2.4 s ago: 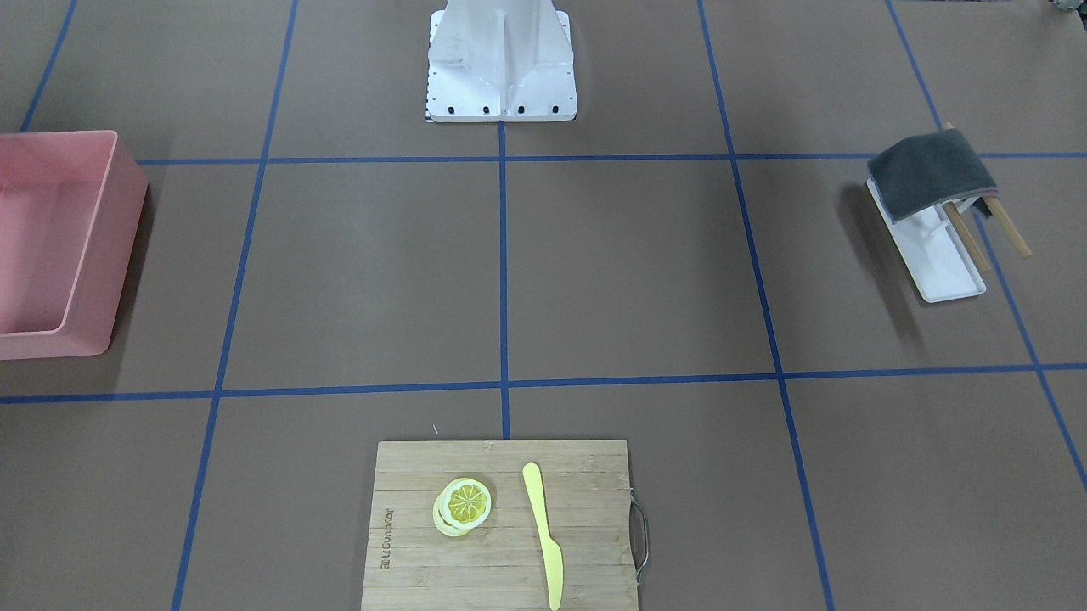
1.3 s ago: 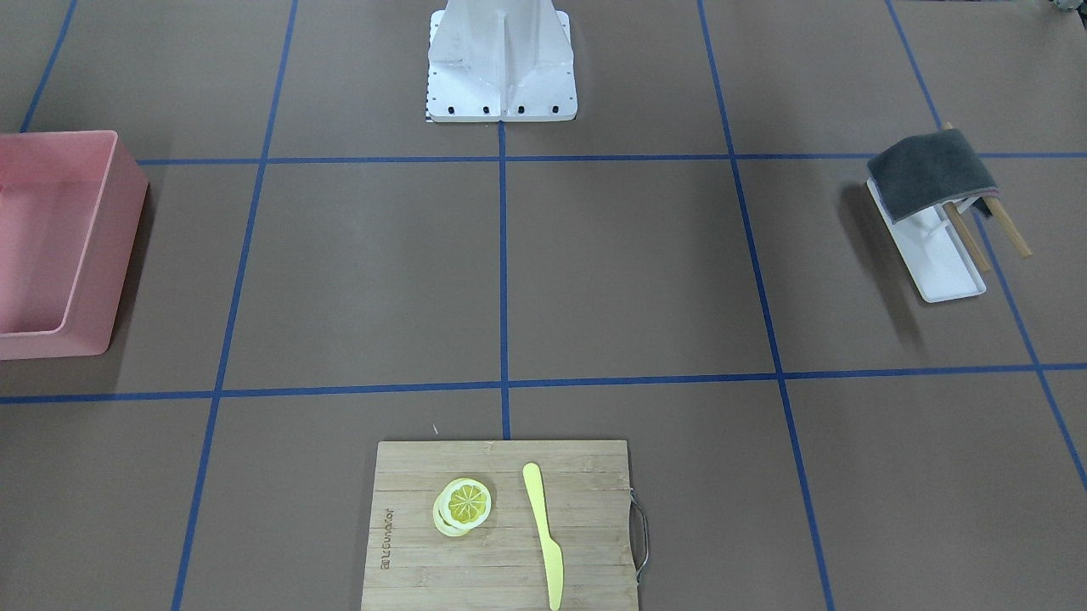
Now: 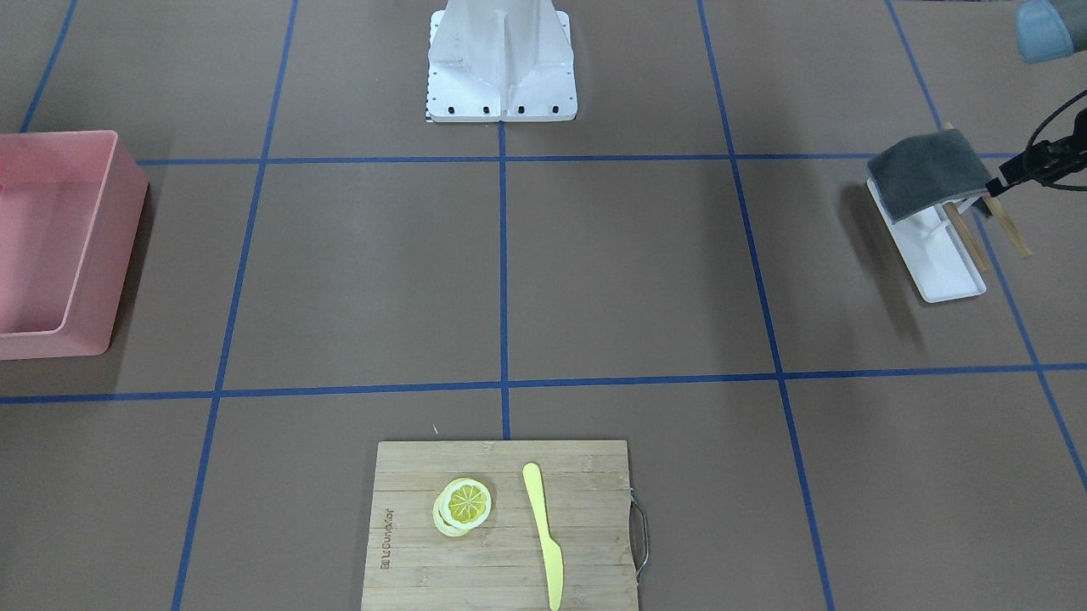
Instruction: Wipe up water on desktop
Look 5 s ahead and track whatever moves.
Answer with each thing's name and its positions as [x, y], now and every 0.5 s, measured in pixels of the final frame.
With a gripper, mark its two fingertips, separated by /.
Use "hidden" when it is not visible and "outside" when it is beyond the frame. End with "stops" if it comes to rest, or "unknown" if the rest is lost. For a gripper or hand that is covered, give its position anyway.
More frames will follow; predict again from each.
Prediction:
dark grey cloth with pink underside: [931, 173] [931, 173] [931, 173] [932, 173] [932, 173] [929, 173] [925, 179] [854, 200] [721, 210] [604, 221] [556, 240]
robot's left gripper: [1039, 181]/[991, 190] [1017, 174]/[974, 183] [1008, 174]/[970, 182] [991, 179]/[978, 182] [986, 179]/[983, 180] [976, 176]/[974, 176] [961, 169]/[959, 169] [894, 188]/[893, 188] [717, 188]/[715, 189] [619, 203]/[617, 204] [574, 220]/[571, 220]
robot's right gripper: outside outside outside outside outside outside outside outside outside [125, 220]/[59, 242] [289, 226]/[226, 242]

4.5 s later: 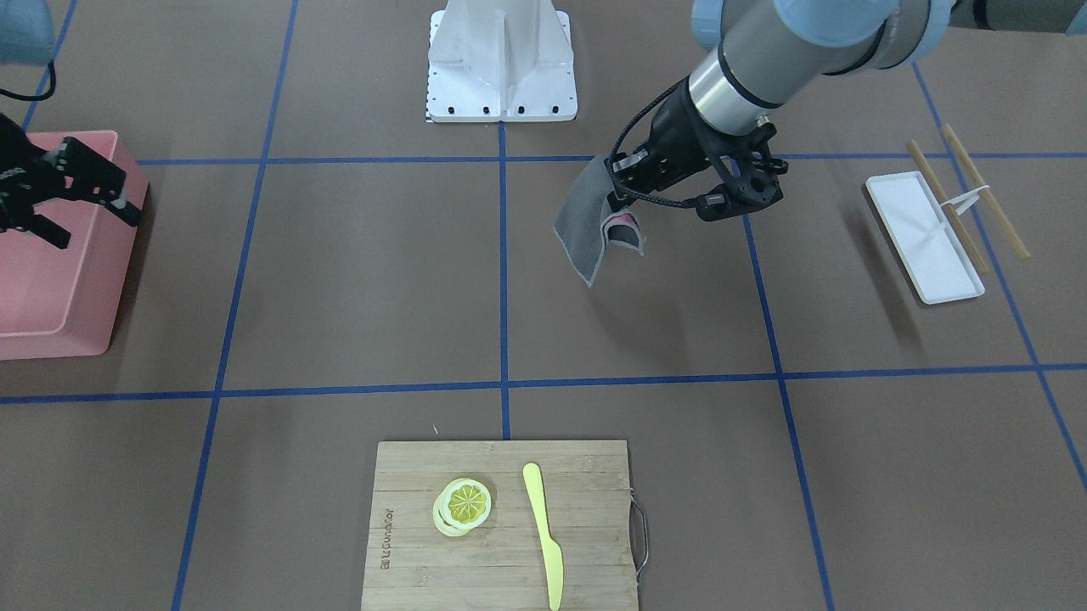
dark grey cloth with pink underside: [594, 222] [553, 241] [516, 250] [483, 252] [458, 251] [451, 243] [461, 243] [457, 238] [447, 232] [420, 226] [394, 219]
robot's left gripper: [614, 205]/[612, 205] [570, 222]/[568, 222] [514, 252]/[512, 252] [488, 253]/[486, 254] [467, 237]/[466, 238] [461, 229]/[459, 230] [459, 227]/[457, 228] [457, 225]/[454, 227] [477, 217]/[440, 234] [526, 215]/[473, 241] [580, 224]/[534, 252]
robot's right gripper: [140, 222]/[73, 243] [300, 225]/[236, 240] [404, 207]/[343, 223] [464, 190]/[401, 213] [479, 189]/[414, 217] [480, 192]/[419, 218] [458, 206]/[449, 209] [454, 202]/[451, 204] [444, 191]/[440, 193] [418, 181]/[414, 182] [421, 178]/[419, 179]

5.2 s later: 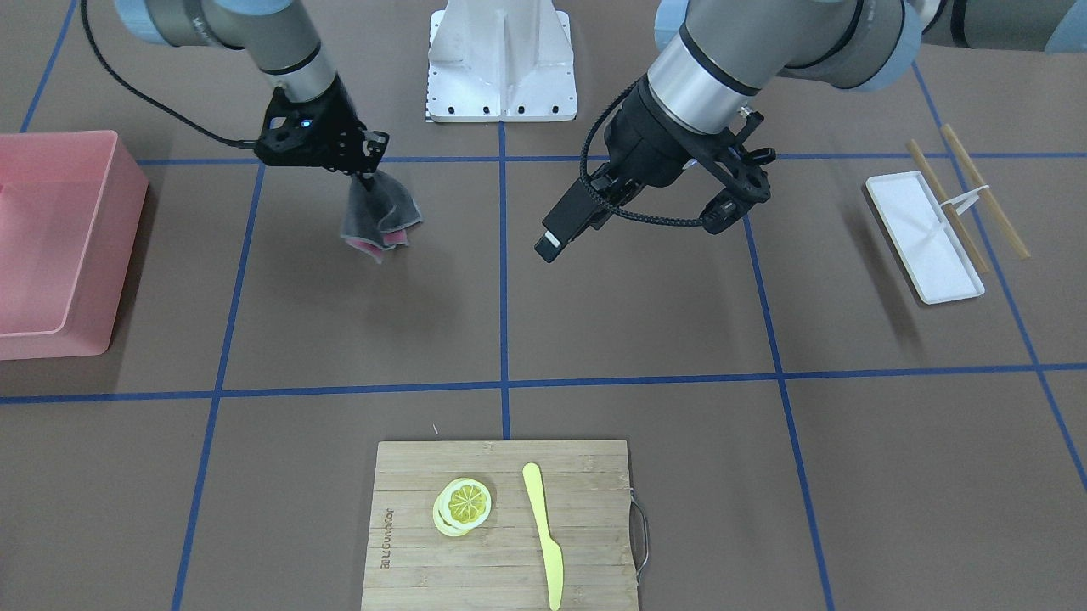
dark grey cloth with pink underside: [380, 216] [381, 223] [382, 231] [401, 231] [409, 230] [379, 231] [353, 232] [439, 220] [340, 216] [196, 210] [92, 216]
robot's left gripper: [588, 226]/[543, 255] [593, 224]/[548, 252] [676, 241]/[637, 270] [846, 272]/[805, 292] [992, 270]/[937, 276] outside/[1026, 262] outside/[1064, 249] outside/[1076, 249] outside outside outside
robot's right gripper: [369, 188]/[366, 188] [267, 206]/[264, 205] [355, 204]/[352, 204] [465, 196]/[462, 195] [359, 208]/[356, 207] [244, 215]/[240, 215] [367, 201]/[364, 200] [472, 191]/[469, 191] [342, 194]/[339, 194] [205, 185]/[202, 185] [24, 175]/[20, 175]

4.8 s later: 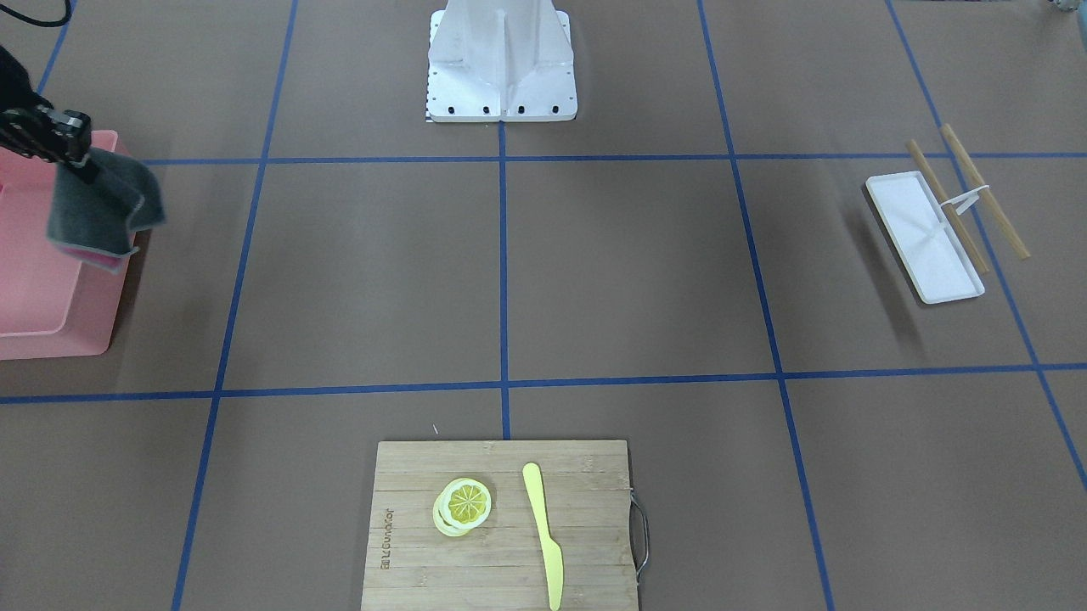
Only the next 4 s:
dark grey cloth with pink underside: [102, 207] [74, 233] [47, 258] [24, 280] stops
robot's left gripper: outside outside outside outside outside outside outside/[1085, 182] outside outside/[1080, 172]
robot's right gripper: [98, 178]/[94, 178] outside outside outside outside outside outside stops

